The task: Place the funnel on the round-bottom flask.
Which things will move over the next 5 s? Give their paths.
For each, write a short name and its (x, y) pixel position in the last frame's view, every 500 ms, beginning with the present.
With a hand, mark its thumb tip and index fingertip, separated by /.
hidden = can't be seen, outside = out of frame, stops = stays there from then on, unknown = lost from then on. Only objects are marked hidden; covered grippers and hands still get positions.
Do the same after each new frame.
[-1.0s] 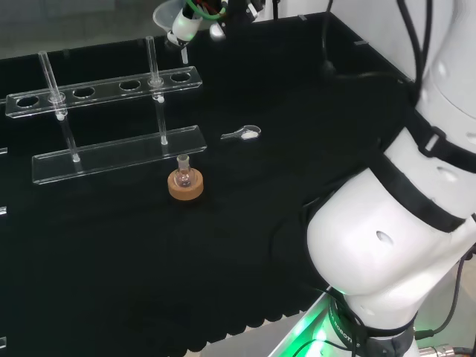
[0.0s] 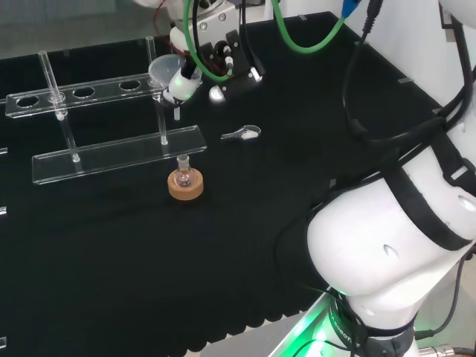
translucent plastic funnel: (169, 77) (168, 95) (166, 112) (170, 120) (171, 123) (172, 125) (174, 128) (175, 129) (176, 131) (177, 134) (177, 137)
five-fingered robot hand: (164, 103)/(178, 92) (165, 119)/(177, 109) (165, 135)/(177, 125) (168, 143)/(179, 132) (169, 146)/(181, 136) (171, 149)/(182, 138) (173, 152)/(184, 140) (175, 152)/(185, 142) (176, 154)/(186, 143) (177, 157)/(186, 146) (178, 160)/(186, 149)

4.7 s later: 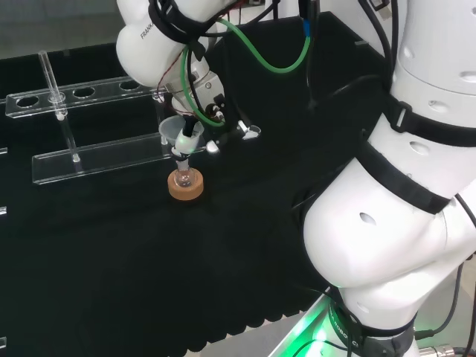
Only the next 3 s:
five-fingered robot hand: (177, 158)/(186, 147) (178, 161)/(186, 149) (175, 164)/(187, 151) (170, 167)/(187, 152) (169, 170)/(191, 154) stops

